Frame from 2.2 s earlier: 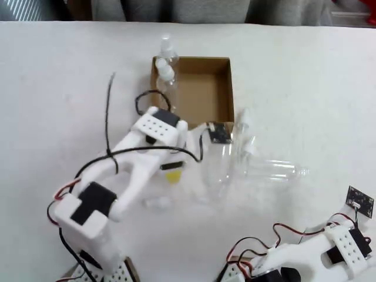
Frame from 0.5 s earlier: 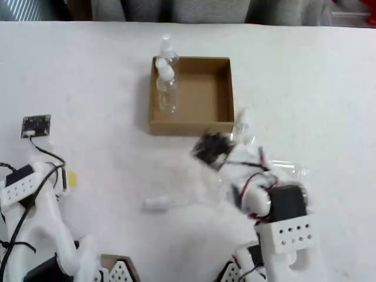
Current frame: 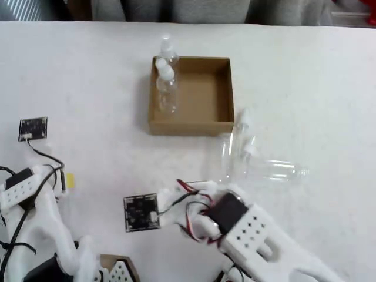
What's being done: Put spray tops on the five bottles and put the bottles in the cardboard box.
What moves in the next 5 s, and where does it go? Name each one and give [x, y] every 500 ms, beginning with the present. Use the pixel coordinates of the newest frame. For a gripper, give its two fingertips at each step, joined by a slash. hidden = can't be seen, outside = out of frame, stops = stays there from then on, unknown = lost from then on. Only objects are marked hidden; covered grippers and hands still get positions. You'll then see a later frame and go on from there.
clear plastic bottle: [56, 183] [56, 183] [56, 183] [56, 183] [56, 183] [56, 183] [56, 183] [56, 183] [63, 169] [75, 122] [106, 101]
white spray top with tube: hidden hidden hidden hidden hidden hidden hidden hidden [201, 122] [235, 103] [261, 78]
left gripper: [45, 180]/[72, 181] [45, 180]/[72, 181] [45, 180]/[72, 181] [45, 180]/[72, 181] [46, 180]/[73, 181] [46, 180]/[73, 181] [46, 180]/[73, 181] [46, 180]/[73, 181] [52, 162]/[80, 163] [62, 102]/[96, 102] [96, 76]/[134, 82]
right gripper: [177, 216]/[176, 200] [160, 213]/[157, 194] [155, 211]/[154, 194] [156, 211]/[154, 196] [158, 209]/[156, 199] [159, 209]/[157, 199] [157, 199]/[156, 189] [175, 149]/[182, 142] [193, 118]/[207, 116] [225, 98]/[249, 98] [252, 62]/[282, 66]

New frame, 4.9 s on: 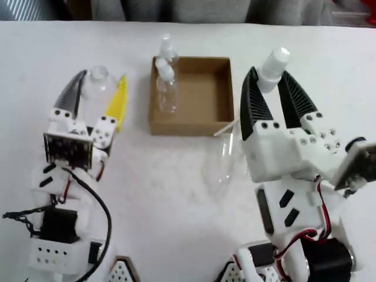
clear plastic bottle: [97, 95] [141, 123] [165, 139] [163, 137] stops
white spray top with tube: [263, 82] [255, 60] [236, 47] [207, 56] [194, 68] [194, 68] [196, 63] [193, 66] [188, 73] [182, 80] [179, 89]
left gripper: [85, 70]/[125, 75] [137, 99]/[169, 111] [166, 115]/[193, 132] [163, 114]/[190, 130] stops
right gripper: [254, 67]/[284, 71] [246, 43]/[276, 46] [226, 29]/[256, 31] [196, 39]/[223, 38] [182, 52]/[208, 49] [182, 52]/[209, 49] [184, 48]/[211, 45] [182, 51]/[209, 48] [176, 59]/[202, 56] [171, 67]/[196, 64] [168, 78]/[191, 74]

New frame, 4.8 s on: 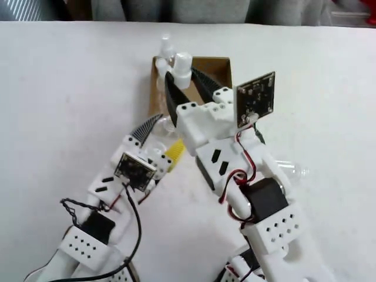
white spray top with tube: [179, 84] [177, 99] [175, 109] [175, 109] [174, 110] [172, 113] [170, 116] [170, 117] [170, 117] [168, 118] [166, 118]
right gripper: [168, 72]/[192, 68] [167, 89]/[190, 84] [166, 99]/[188, 95] [166, 99]/[188, 96] [165, 100]/[187, 96] [162, 105]/[185, 99] [161, 110]/[190, 99] [161, 105]/[203, 92] [177, 104]/[213, 91] [180, 101]/[203, 93] [180, 97]/[188, 95]

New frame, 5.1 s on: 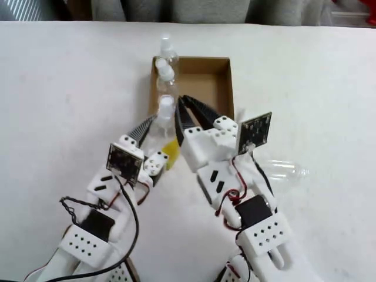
clear plastic bottle: [159, 137] [160, 136] [157, 129] [167, 109] [177, 90] [174, 96] [173, 101] [173, 104] stops
white spray top with tube: [165, 119] [166, 118] [160, 109] [170, 90] [180, 70] [177, 77] [176, 83] [176, 86] [172, 88] stops
left gripper: [157, 115]/[186, 129] [157, 115]/[186, 129] [150, 105]/[187, 115] [161, 84]/[195, 94] [172, 63]/[204, 73] [171, 72]/[200, 81] [170, 80]/[196, 88] [169, 86]/[194, 94] [164, 88]/[192, 97] [163, 91]/[196, 104] [162, 90]/[194, 103]
right gripper: [180, 96]/[184, 96] [203, 99]/[208, 98] [259, 132]/[263, 132] [263, 140]/[268, 140] [267, 148]/[272, 147] stops

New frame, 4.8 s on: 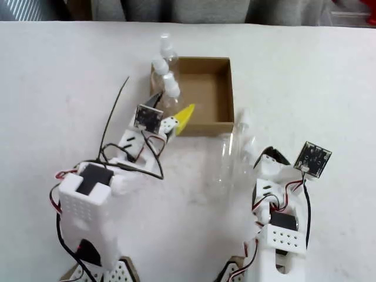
left gripper: [163, 91]/[194, 104] [161, 88]/[194, 101] [159, 86]/[193, 98] [157, 83]/[193, 95] [144, 82]/[185, 97] [127, 88]/[174, 104] [101, 118]/[146, 128] [92, 141]/[122, 142] [102, 155]/[109, 155] stops
right gripper: [267, 148]/[272, 147] [267, 148]/[272, 147] [267, 148]/[272, 147] [267, 148]/[272, 147] [267, 148]/[272, 147] [267, 148]/[272, 147] [268, 149]/[273, 149] [264, 146]/[269, 147] [251, 135]/[257, 135] [240, 130]/[248, 131] [241, 133]/[254, 134]

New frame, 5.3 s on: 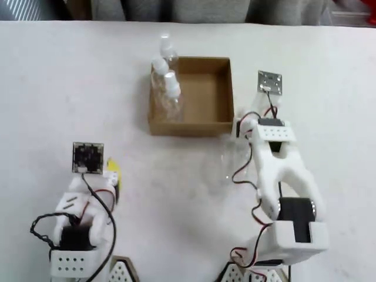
clear plastic bottle: [173, 107] [169, 106] [165, 105] stops
white spray top with tube: [172, 90] [168, 88] [164, 87] stops
clear plastic bottle: [220, 164] [218, 173] [216, 182] [216, 182] [193, 187] [191, 207] [191, 216] [194, 212] [200, 200] [204, 203] [183, 209]
white spray top with tube: [242, 129] [237, 129] [231, 129] stops
white spray top with tube: [246, 155] hidden hidden hidden [244, 154] [244, 154] [243, 154] [241, 153] [237, 150] stops
right gripper: [244, 134]/[261, 135] [240, 139]/[258, 140] [236, 145]/[256, 145] [240, 152]/[258, 152] [197, 166]/[213, 159] [211, 182]/[225, 173] [222, 199]/[232, 187] [228, 204]/[236, 192] [228, 194]/[240, 186] [215, 181]/[227, 174] [201, 174]/[213, 165]

